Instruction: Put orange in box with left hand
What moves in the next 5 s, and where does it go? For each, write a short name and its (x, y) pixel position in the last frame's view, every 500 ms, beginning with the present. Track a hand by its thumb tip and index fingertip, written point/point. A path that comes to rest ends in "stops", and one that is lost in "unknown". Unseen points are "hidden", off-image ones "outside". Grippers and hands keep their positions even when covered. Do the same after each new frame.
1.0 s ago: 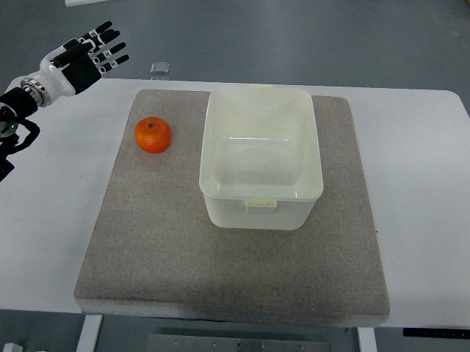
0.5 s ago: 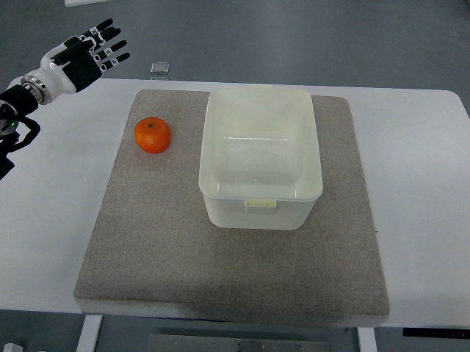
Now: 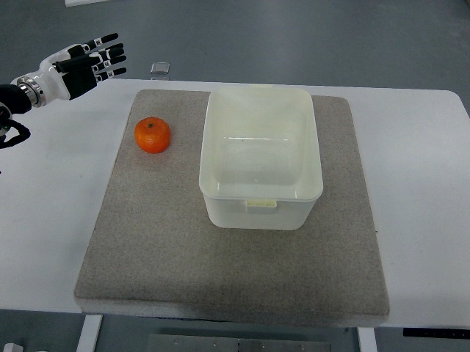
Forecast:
orange: (153, 135) (153, 135) (153, 135) (153, 135) (152, 133) (145, 99) (206, 80) (253, 114) (259, 139) (247, 161) (237, 193)
black and white robot hand: (123, 51)/(117, 35) (144, 103)/(155, 52) (150, 135)/(177, 90) (143, 148)/(176, 108) (144, 152)/(172, 122) (138, 120)/(164, 89) (194, 104)/(230, 72) (237, 135)/(277, 109) (242, 159)/(282, 135) (248, 145)/(292, 105) (222, 86)/(249, 38)

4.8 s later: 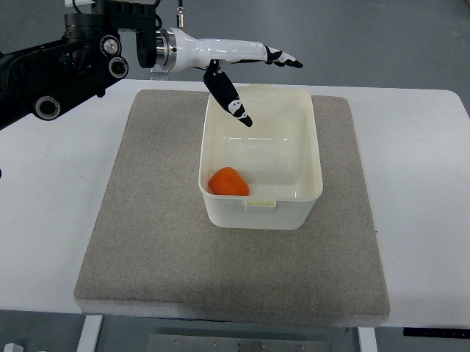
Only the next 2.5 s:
orange: (228, 187) (248, 200) (256, 198) (260, 197) stops
black and white robot hand: (250, 125)/(302, 66) (183, 34)/(178, 1) (158, 48)/(151, 14) (123, 54)/(130, 26) (89, 50)/(116, 32) (83, 49)/(105, 32)

